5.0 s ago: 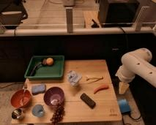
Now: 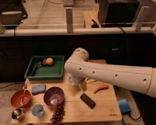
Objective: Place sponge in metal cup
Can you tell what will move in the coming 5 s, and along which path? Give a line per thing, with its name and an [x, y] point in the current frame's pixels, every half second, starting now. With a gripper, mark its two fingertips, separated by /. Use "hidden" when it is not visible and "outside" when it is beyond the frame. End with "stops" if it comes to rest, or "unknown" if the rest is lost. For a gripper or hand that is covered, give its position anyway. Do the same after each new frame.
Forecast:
robot's right gripper: [83, 90]/[71, 76] [81, 87]/[68, 74] [76, 83]/[68, 75] [75, 82]/[65, 74] [75, 82]/[62, 72] [74, 81]/[61, 72] [73, 80]/[59, 72] [60, 81]/[44, 73] [49, 83]/[32, 78] [46, 84]/[28, 83] [46, 85]/[29, 84]

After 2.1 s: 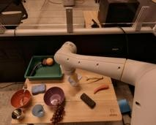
robot's right gripper: [75, 82]/[62, 72] [74, 81]/[61, 72] [71, 80]/[57, 72] [57, 82]/[41, 74] [48, 84]/[30, 80] [46, 84]/[28, 83] [46, 85]/[29, 84] [46, 87]/[30, 84] [41, 91]/[31, 81] [43, 93]/[33, 83] [44, 94]/[35, 85]

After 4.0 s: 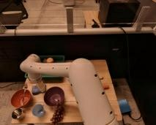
blue sponge: [39, 89] [39, 89] [39, 88] [39, 87] [39, 86] [39, 86] [39, 85] [39, 84] [39, 83] stops
robot's right gripper: [41, 91]/[31, 81] [43, 93]/[33, 83] [44, 94]/[35, 85] [40, 91]/[36, 87] [39, 87]/[39, 86] [40, 86]/[39, 85] [40, 85]/[39, 83] [43, 86]/[38, 79] [43, 86]/[37, 77] [42, 83]/[39, 79] [40, 81]/[40, 80]

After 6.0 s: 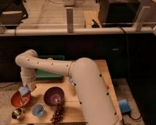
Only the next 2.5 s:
blue sponge: [25, 90] [24, 93] [21, 97] [18, 102] [15, 106] [14, 109]
robot's right gripper: [27, 89]/[27, 88] [26, 92]/[25, 91] [23, 97]/[22, 96] [20, 101]/[19, 101] [16, 105]/[15, 104] [14, 107]/[13, 107]

